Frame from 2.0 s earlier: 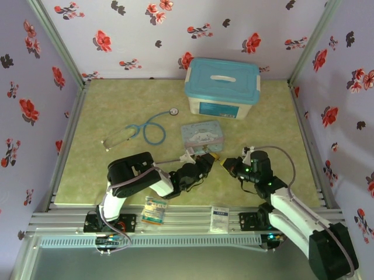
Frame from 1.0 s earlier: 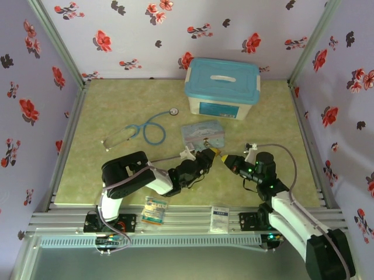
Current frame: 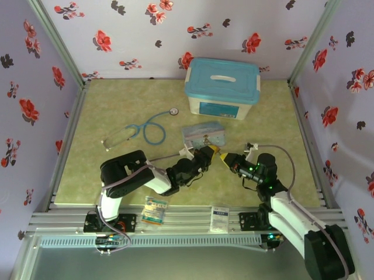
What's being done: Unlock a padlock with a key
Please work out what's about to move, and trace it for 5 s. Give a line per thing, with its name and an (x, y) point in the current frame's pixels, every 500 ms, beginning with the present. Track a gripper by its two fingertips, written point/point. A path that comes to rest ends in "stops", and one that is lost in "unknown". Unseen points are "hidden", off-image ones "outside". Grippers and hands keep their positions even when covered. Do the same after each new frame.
small brass padlock: (213, 146) (214, 148) (215, 150) (215, 152) (216, 151) (216, 150) (216, 150) (214, 155) (213, 160) (213, 158) (212, 156)
small silver key: (220, 154) (222, 155) (223, 157) (223, 159) (224, 158) (224, 157) (223, 156) (221, 162) (219, 167) (220, 165) (219, 163)
robot's left gripper: (215, 148)/(215, 147) (217, 150)/(217, 149) (218, 151)/(218, 150) (218, 152)/(218, 151) (218, 152)/(218, 150) (219, 152)/(219, 151) (219, 150)/(219, 149) (220, 161)/(220, 160) (216, 160)/(216, 159) (216, 160)/(216, 159) (214, 157)/(215, 155)
robot's right gripper: (221, 156)/(221, 156) (223, 159)/(223, 159) (224, 158)/(224, 158) (225, 160)/(225, 160) (225, 160)/(225, 160) (224, 158)/(224, 158) (223, 155)/(223, 155) (225, 151)/(227, 153) (219, 170)/(223, 171) (218, 169)/(220, 169) (218, 164)/(219, 164)

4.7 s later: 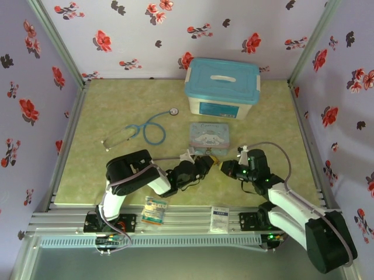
small brass padlock: (213, 157) (212, 155) (211, 155) (209, 159) (207, 160) hidden hidden (204, 159) (204, 162) (206, 163) (208, 162)
robot's left gripper: (215, 159)/(216, 157) (214, 156)/(214, 154) (214, 156)/(214, 155) (211, 161)/(212, 160) (211, 161)/(211, 160) (208, 160)/(209, 159) (207, 159)/(208, 158) (206, 161)/(207, 160) (207, 163)/(208, 161) (203, 168)/(206, 164) (208, 164)/(211, 159)
robot's right gripper: (220, 166)/(221, 166) (217, 163)/(218, 163) (215, 162)/(217, 163) (215, 163)/(221, 163) (212, 169)/(219, 166) (209, 170)/(215, 166) (210, 166)/(212, 165) (208, 169)/(209, 169) (206, 170)/(208, 170) (208, 172)/(209, 172) (210, 174)/(212, 174)

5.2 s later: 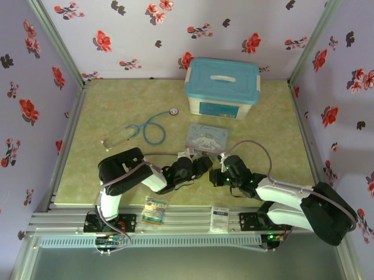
robot's left gripper: (210, 163)/(213, 159) (210, 163)/(212, 162) (204, 165)/(204, 165) (217, 160)/(221, 158) (213, 163)/(220, 159) (215, 162)/(222, 158) (215, 161)/(219, 159) (217, 158)/(219, 157) (209, 159)/(211, 158) (208, 159)/(209, 160) (204, 159)/(205, 159)
robot's right gripper: (210, 175)/(211, 175) (208, 175)/(213, 174) (216, 167)/(224, 167) (228, 158)/(236, 160) (223, 147)/(231, 149) (221, 145)/(229, 147) (221, 144)/(228, 146) stops

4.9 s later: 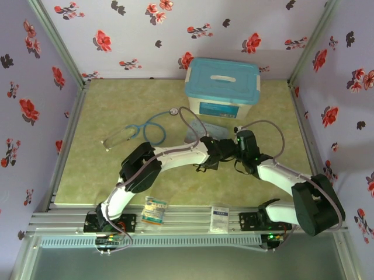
light blue cartoon tin box: (206, 139) (205, 141) (203, 141) (202, 141) (202, 141) stops
robot's left gripper: (204, 159)/(206, 159) (202, 160)/(203, 161) (198, 161)/(200, 162) (199, 166)/(204, 167) (201, 167)/(213, 165) (199, 164)/(207, 163) (193, 165)/(196, 165) (189, 165)/(192, 165) (186, 167)/(192, 168) (197, 166)/(201, 167) (188, 160)/(201, 163)

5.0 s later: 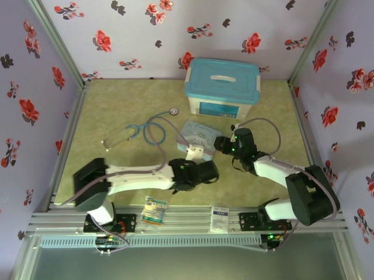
robot's left gripper: (188, 160)/(201, 162) (163, 145)/(183, 143) (169, 128)/(185, 128) (176, 130)/(187, 130) (179, 135)/(189, 134) (179, 140)/(188, 139) (176, 142)/(186, 141) stops
robot's right gripper: (217, 141)/(224, 143) (216, 152)/(231, 153) (196, 164)/(209, 163) (191, 166)/(205, 165) (194, 166)/(205, 165) (193, 170)/(204, 168) (197, 171)/(204, 170) (198, 169)/(204, 169) (198, 166)/(203, 167) (198, 162)/(203, 165) (199, 161)/(203, 163)

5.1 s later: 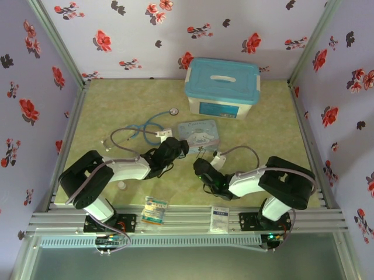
light blue cartoon tin box: (199, 137) (200, 136) (203, 135) (204, 135) (206, 135) (206, 135) (205, 134) (205, 133) (205, 132) (203, 132) (197, 133)
small brass padlock: (199, 158) (203, 156) (209, 155) (210, 154) (212, 154) (212, 152) (213, 149) (216, 145) (222, 140) (227, 132) hidden
robot's left gripper: (176, 143)/(185, 140) (175, 142)/(183, 139) (167, 146)/(177, 144) (175, 137)/(188, 132) (183, 135)/(190, 132) (182, 134)/(189, 131) (180, 133)/(187, 130) (179, 132)/(186, 129) (178, 131)/(185, 128) (176, 130)/(183, 127) (169, 121)/(176, 118)
robot's right gripper: (199, 160)/(203, 163) (202, 158)/(206, 160) (208, 157)/(212, 160) (209, 158)/(213, 161) (211, 157)/(213, 160) (211, 152)/(212, 155) (214, 149)/(216, 153) (215, 144)/(217, 148) (221, 139)/(222, 143) (229, 135)/(231, 139) (229, 144)/(232, 147)

